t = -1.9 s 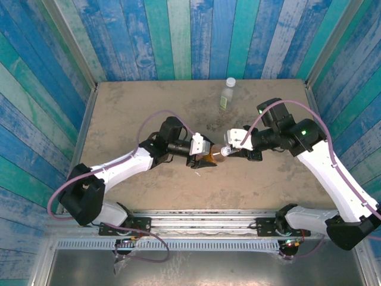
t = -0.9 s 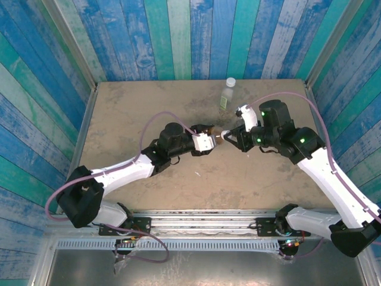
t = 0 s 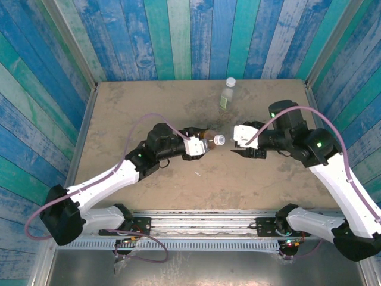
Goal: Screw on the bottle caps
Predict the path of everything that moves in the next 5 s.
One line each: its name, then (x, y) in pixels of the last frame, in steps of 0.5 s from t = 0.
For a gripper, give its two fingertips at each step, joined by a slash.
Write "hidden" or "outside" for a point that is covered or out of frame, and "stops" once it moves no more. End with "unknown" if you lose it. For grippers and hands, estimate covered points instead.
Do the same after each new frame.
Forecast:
amber tea bottle: (206, 138) (206, 142) (206, 142) (202, 132) (202, 132) (205, 143) (205, 146) (205, 146) (203, 140) (203, 139) (207, 150)
white bottle cap: (220, 140) (218, 146) (218, 146) (214, 135) (215, 135) (218, 147) (218, 151) (217, 151) (216, 144) (216, 142) (220, 154)
robot's left gripper: (207, 131)/(211, 148) (210, 136)/(212, 153) (210, 136)/(211, 153) (202, 125)/(206, 140) (202, 125)/(206, 139) (208, 137)/(209, 152) (209, 140)/(209, 155) (209, 141)/(209, 156) (206, 135)/(208, 150) (204, 132)/(207, 146) (213, 145)/(212, 160)
robot's right gripper: (232, 150)/(232, 133) (223, 152)/(221, 138) (221, 150)/(219, 142) (213, 137)/(217, 132) (217, 138)/(228, 128) (224, 152)/(226, 132) (222, 153)/(220, 138) (218, 154)/(217, 147) (216, 148)/(218, 141) (215, 143)/(220, 140) (226, 157)/(226, 139)

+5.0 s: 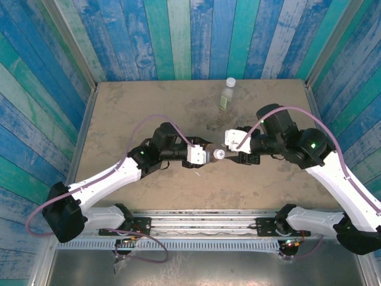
white bottle cap: (220, 154) (219, 157) (218, 157) (219, 155) (219, 151) (219, 145) (221, 147) (221, 152) (220, 155) (220, 153) (218, 145)
robot's left gripper: (213, 145)/(212, 160) (214, 148)/(213, 163) (213, 149)/(212, 164) (213, 149)/(212, 164) (213, 148)/(213, 163) (209, 134)/(211, 149) (212, 140)/(213, 155) (215, 148)/(214, 163) (215, 149)/(214, 164) (215, 149)/(214, 164) (209, 138)/(211, 153)
robot's right gripper: (226, 157)/(226, 139) (223, 162)/(221, 151) (220, 161)/(218, 153) (220, 162)/(217, 152) (219, 158)/(218, 150) (217, 142)/(222, 137) (221, 147)/(228, 136) (224, 156)/(224, 139) (222, 160)/(221, 147) (221, 159)/(220, 151) (216, 146)/(220, 141)

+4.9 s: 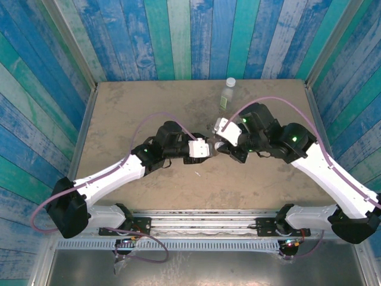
amber tea bottle: (207, 145) (204, 142) (206, 149) (206, 151) (206, 152) (206, 150) (206, 147) (208, 144) (214, 141) (224, 130) (217, 119)
white bottle cap: (219, 146) (216, 142) (218, 150) (218, 153) (218, 154) (217, 151) (215, 144) (213, 137) (218, 131) (229, 117) (220, 106)
robot's left gripper: (211, 141)/(212, 156) (208, 136)/(210, 151) (214, 145)/(214, 160) (214, 149)/(213, 164) (213, 149)/(213, 164) (211, 146)/(212, 161) (212, 141)/(213, 156) (214, 138)/(214, 153) (213, 133)/(214, 158) (199, 127)/(209, 148) (189, 130)/(203, 146)
robot's right gripper: (218, 149)/(220, 143) (213, 143)/(220, 138) (223, 157)/(224, 137) (222, 159)/(220, 147) (219, 158)/(218, 151) (217, 152)/(219, 146) (212, 147)/(220, 132) (208, 144)/(214, 130) (207, 140)/(210, 133) (223, 120)/(228, 116) (216, 108)/(221, 105)

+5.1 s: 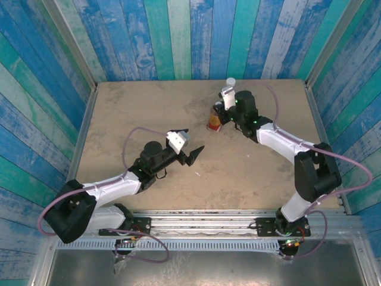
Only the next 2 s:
white bottle cap: (218, 105) (212, 101) (218, 105) (214, 105) (213, 105)
robot's left gripper: (188, 131)/(203, 146) (186, 134)/(201, 148) (161, 125)/(180, 135) (126, 130)/(147, 133) (120, 129)/(140, 128)
robot's right gripper: (215, 107)/(220, 104) (209, 106)/(223, 98) (235, 109)/(254, 101) (255, 135)/(276, 132) (259, 131)/(280, 130)

